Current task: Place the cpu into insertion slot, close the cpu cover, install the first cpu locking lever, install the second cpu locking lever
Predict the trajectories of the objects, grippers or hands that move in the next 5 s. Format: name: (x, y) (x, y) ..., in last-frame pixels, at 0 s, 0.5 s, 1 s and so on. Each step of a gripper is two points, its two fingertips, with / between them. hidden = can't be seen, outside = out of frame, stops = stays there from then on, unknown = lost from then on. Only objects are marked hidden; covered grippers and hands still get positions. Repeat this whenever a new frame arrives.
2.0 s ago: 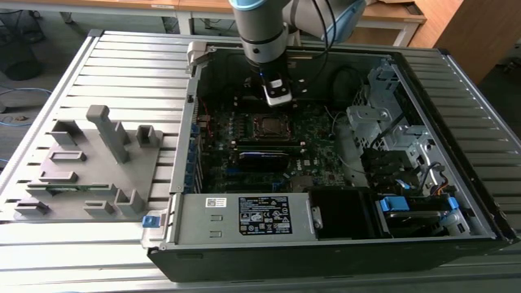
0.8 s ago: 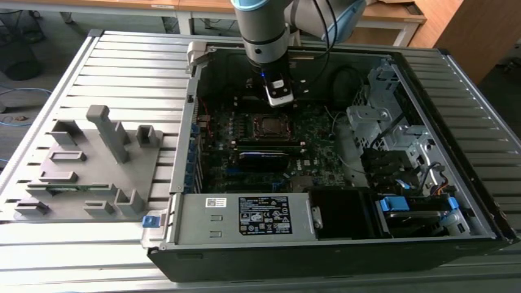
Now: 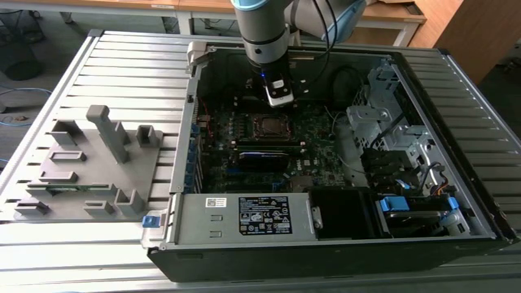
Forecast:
gripper: (280, 110)/(280, 110) (280, 111)/(280, 111) (280, 111)/(280, 111) (280, 112)/(280, 112) (280, 112)/(280, 112) (280, 110)/(280, 110) (280, 107)/(280, 107) (281, 102)/(281, 102) (282, 98)/(281, 98) stops

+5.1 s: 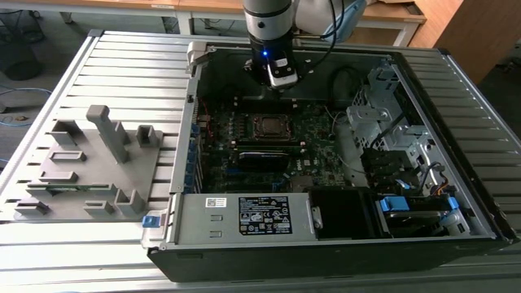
gripper: (280, 97)/(280, 97) (273, 98)/(273, 98) (268, 99)/(268, 99) (267, 99)/(267, 99) (268, 101)/(268, 101) (268, 103)/(268, 103) (268, 103)/(268, 103) (268, 103)/(268, 103) (268, 103)/(268, 103) (268, 103)/(268, 103) (274, 103)/(274, 103)

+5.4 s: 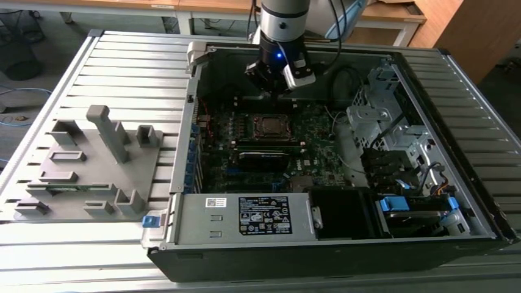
gripper: (275, 103)/(275, 103) (275, 103)/(275, 103) (275, 105)/(275, 105) (275, 107)/(275, 107) (276, 110)/(276, 110) stops

